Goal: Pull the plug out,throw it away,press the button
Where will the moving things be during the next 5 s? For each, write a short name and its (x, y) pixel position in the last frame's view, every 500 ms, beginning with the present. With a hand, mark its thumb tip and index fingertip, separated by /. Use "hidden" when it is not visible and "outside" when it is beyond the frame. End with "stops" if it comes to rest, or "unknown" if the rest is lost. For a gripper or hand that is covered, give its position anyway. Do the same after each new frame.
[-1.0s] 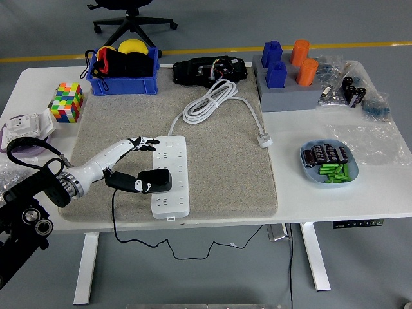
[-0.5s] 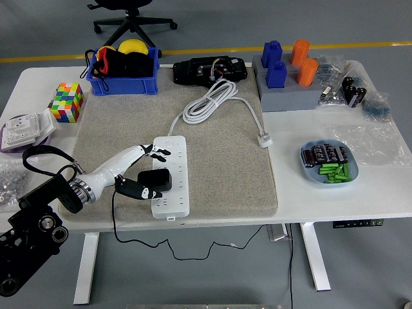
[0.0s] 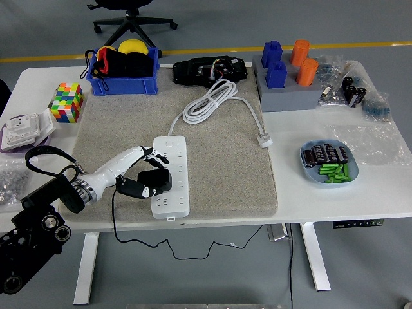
black power adapter plug: (154, 180) (155, 179) (152, 168) (133, 144) (125, 154) (120, 160) stops
black and white robot hand: (159, 191)/(169, 162) (160, 189)/(168, 165) (155, 177)/(163, 155) (136, 153)/(142, 131) (129, 161)/(133, 141) (133, 165)/(133, 128) (152, 157)/(154, 118) (163, 151)/(170, 138) (162, 143)/(174, 144) stops
human hand (with watch) on the right: outside outside (125, 87)/(134, 97) (153, 135)/(157, 148) (154, 138)/(159, 146) (154, 138)/(161, 144) (165, 127)/(171, 136) (164, 125)/(170, 136) stops
human hand on the left: outside outside outside (10, 15)/(5, 23) (19, 19)/(15, 24) (23, 22)/(19, 26) (27, 25)/(23, 30) (27, 28)/(24, 33) (29, 31)/(26, 36) stops

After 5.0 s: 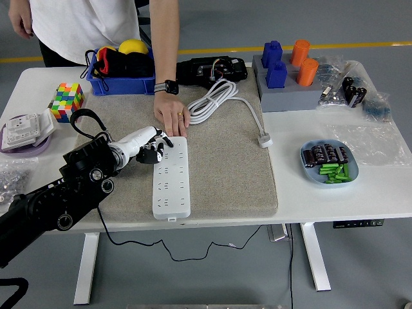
black and white robot hand: (162, 144)/(173, 147) (164, 136)/(174, 137) (128, 107)/(138, 103) (92, 122)/(90, 101) (89, 133)/(80, 107) (89, 132)/(80, 107) (83, 126)/(73, 101) (84, 130)/(75, 106) stops

